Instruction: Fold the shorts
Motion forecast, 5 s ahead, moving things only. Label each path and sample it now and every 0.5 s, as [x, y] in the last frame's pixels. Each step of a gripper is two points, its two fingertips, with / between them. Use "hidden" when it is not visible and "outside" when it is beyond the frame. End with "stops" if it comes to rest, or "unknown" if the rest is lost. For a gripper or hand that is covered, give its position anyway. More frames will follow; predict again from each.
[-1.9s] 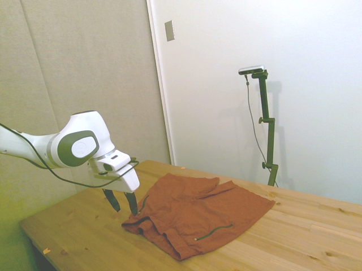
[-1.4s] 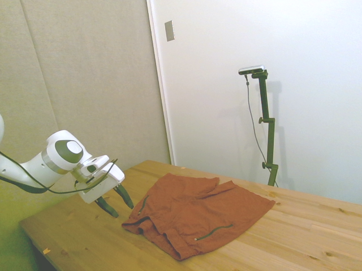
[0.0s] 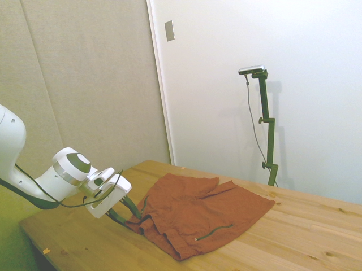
rust-orange shorts: [197, 213] [197, 213] [197, 213] [199, 214] [201, 215] [203, 217] stops
gripper: [140, 217]/[129, 225] [135, 221]/[130, 225] [130, 223]/[130, 223] [129, 202]/[129, 202] [153, 195]/[153, 195] [170, 223]/[170, 223] [181, 249]/[179, 248] [186, 250]/[177, 246] [188, 220]/[173, 216] [164, 192]/[149, 199] [151, 197]/[139, 208]

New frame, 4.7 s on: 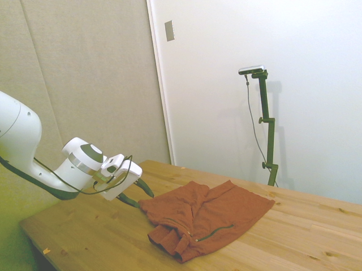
rust-orange shorts: [204, 218] [204, 218] [204, 218] [205, 218] [205, 217] [206, 217] [208, 217] [211, 217] stops
gripper: [154, 195]/[141, 204] [151, 198]/[140, 210] [163, 195]/[152, 206] [165, 193]/[155, 200] [160, 194]/[154, 198] [160, 200]/[160, 200] [173, 184]/[173, 184] [202, 171]/[202, 171] [227, 163]/[227, 163] [260, 166]/[260, 166] [214, 167]/[211, 167]

